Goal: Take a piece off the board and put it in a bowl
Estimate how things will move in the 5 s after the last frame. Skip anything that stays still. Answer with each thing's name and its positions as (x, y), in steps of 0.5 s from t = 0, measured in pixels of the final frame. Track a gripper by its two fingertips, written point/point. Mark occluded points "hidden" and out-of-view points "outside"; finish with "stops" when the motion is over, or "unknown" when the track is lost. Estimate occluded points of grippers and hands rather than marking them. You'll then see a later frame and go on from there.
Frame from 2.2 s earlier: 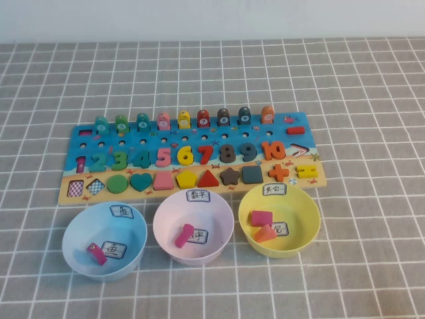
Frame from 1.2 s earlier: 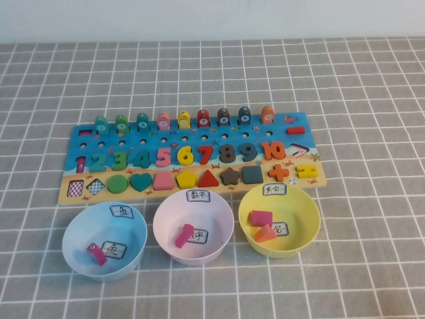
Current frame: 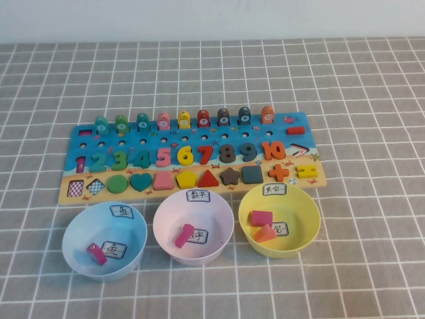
robot's right gripper: outside (417, 259)/(417, 259) (353, 217)/(353, 217) (307, 182)/(316, 181) (299, 169)/(319, 169) (301, 172)/(321, 171) (296, 170)/(321, 169) (295, 165)/(319, 164) (296, 171)/(319, 170) stops

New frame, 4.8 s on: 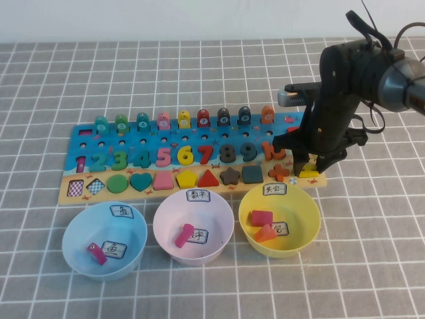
yellow equals-sign piece: (308, 171) (308, 169) (311, 162) (321, 158) hidden hidden hidden hidden (282, 238) (282, 240) (281, 242)
robot's right gripper: (299, 171)/(316, 170) (299, 170)/(316, 168) (300, 163)/(319, 161) (308, 162)/(328, 159) (287, 218)/(307, 214) (285, 217)/(305, 213) (282, 221)/(301, 217) (276, 222)/(296, 218) (278, 232)/(299, 228) (279, 233)/(302, 228) (307, 238)/(307, 238)

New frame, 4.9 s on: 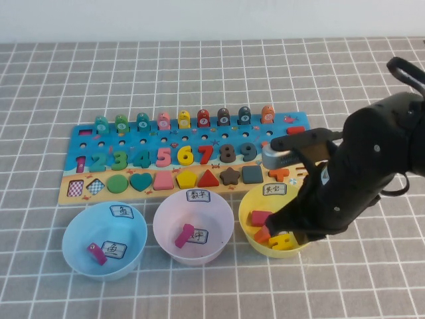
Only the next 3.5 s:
robot's right gripper: (300, 237)/(302, 237) (351, 232)/(351, 232) (379, 284)/(379, 284) outside outside outside stops

